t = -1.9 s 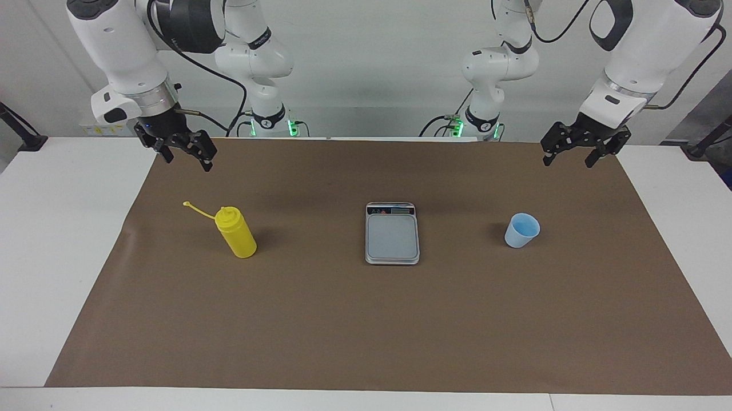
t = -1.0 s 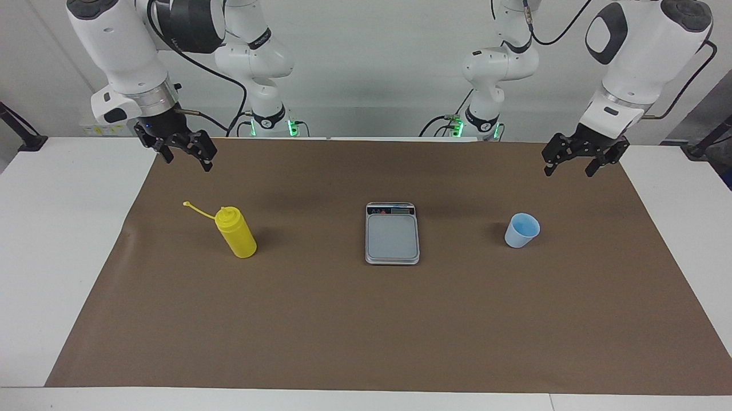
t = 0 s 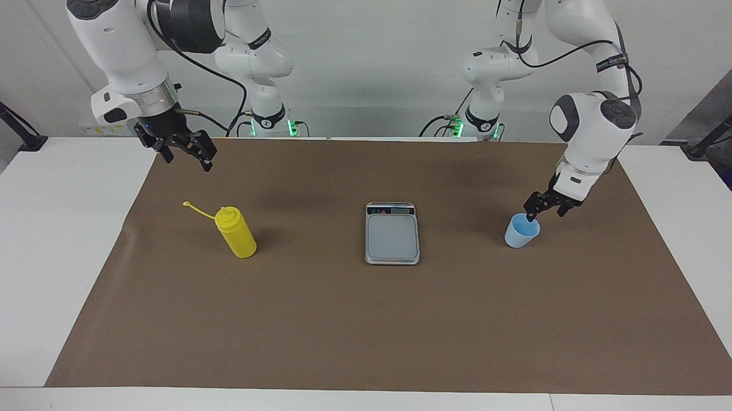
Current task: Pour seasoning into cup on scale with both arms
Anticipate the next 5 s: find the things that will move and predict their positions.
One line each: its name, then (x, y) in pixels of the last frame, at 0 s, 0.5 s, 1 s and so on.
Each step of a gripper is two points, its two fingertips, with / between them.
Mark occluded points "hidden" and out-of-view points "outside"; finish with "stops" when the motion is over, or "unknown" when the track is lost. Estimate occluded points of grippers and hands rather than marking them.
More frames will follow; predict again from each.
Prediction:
light blue cup: (522, 231) (522, 231) (522, 231) (529, 227) (534, 223) (508, 217) (437, 216) (395, 225) stops
robot's left gripper: (535, 219)/(564, 214) (528, 224)/(556, 218) (527, 230)/(543, 227) (539, 229)/(540, 228) (548, 219)/(549, 219) (487, 214)/(488, 214) (426, 220)/(428, 220) (406, 226)/(407, 226) (403, 228)/(404, 227) (401, 229)/(406, 228) (418, 231)/(448, 227)
robot's right gripper: (171, 160)/(208, 168) (171, 160)/(208, 168) (171, 160)/(208, 168) (171, 160)/(208, 168) (171, 160)/(208, 168) (171, 160)/(208, 168) (171, 160)/(208, 168) (171, 160)/(208, 168) (171, 160)/(208, 168) (172, 160)/(208, 167) (163, 170)/(191, 185)

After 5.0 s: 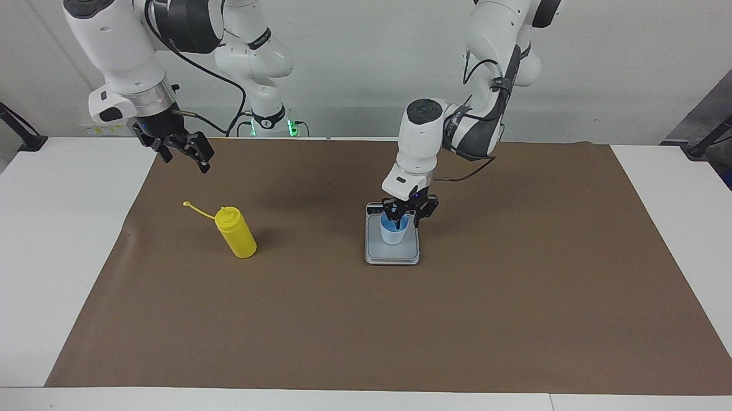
yellow squeeze bottle: (236, 232) (236, 232) (236, 232) (236, 232) (236, 232) (236, 232) (236, 233) (236, 237) (245, 243) (272, 242) (292, 240)
robot's left gripper: (417, 231)/(447, 227) (480, 213)/(517, 210) (527, 179)/(566, 179) (539, 170)/(578, 170) stops
robot's right gripper: (163, 169)/(192, 185) (142, 199)/(157, 222) (158, 219)/(162, 246) (185, 232)/(186, 260) (215, 229)/(213, 258) (230, 219)/(228, 248) (242, 222)/(241, 250) (245, 232)/(243, 250) (267, 240)/(263, 258) (286, 239)/(284, 256) (296, 237)/(295, 254)

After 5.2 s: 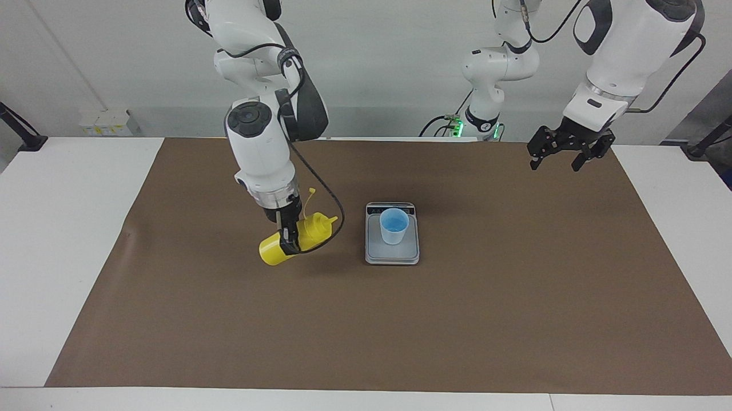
yellow squeeze bottle: (297, 239) (316, 234) (335, 231) (349, 234) (351, 237) (352, 238) (353, 239) (348, 237) (332, 229) (318, 220) (310, 217)
robot's right gripper: (297, 236)/(297, 252) (321, 227)/(323, 243) (338, 231)/(346, 245) (345, 232)/(355, 246) (345, 235)/(356, 247) (343, 239)/(357, 251) (345, 240)/(360, 251) (341, 237)/(354, 248) (324, 227)/(332, 239) (314, 214)/(316, 228) (298, 210)/(294, 227)

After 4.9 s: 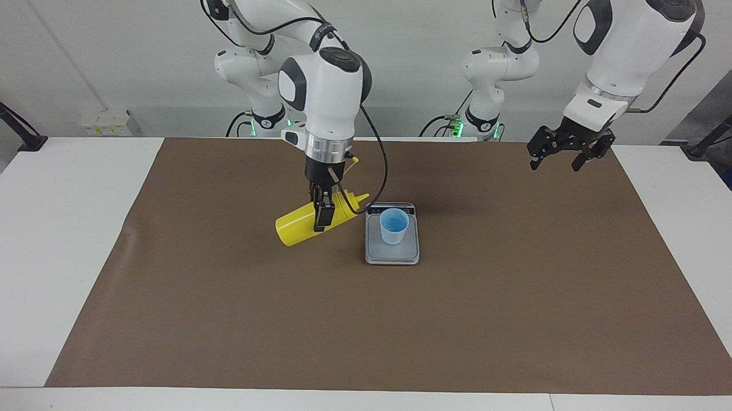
yellow squeeze bottle: (317, 218) (280, 214) (252, 220) (250, 227) stops
robot's right gripper: (301, 210)/(297, 226) (274, 212)/(269, 229) (262, 217)/(257, 234) (261, 224)/(256, 239) (261, 218)/(252, 243) (239, 218)/(229, 244) (203, 205)/(200, 228) (193, 182)/(201, 201) (211, 175)/(236, 188) (197, 166)/(231, 174) (192, 159)/(230, 166)

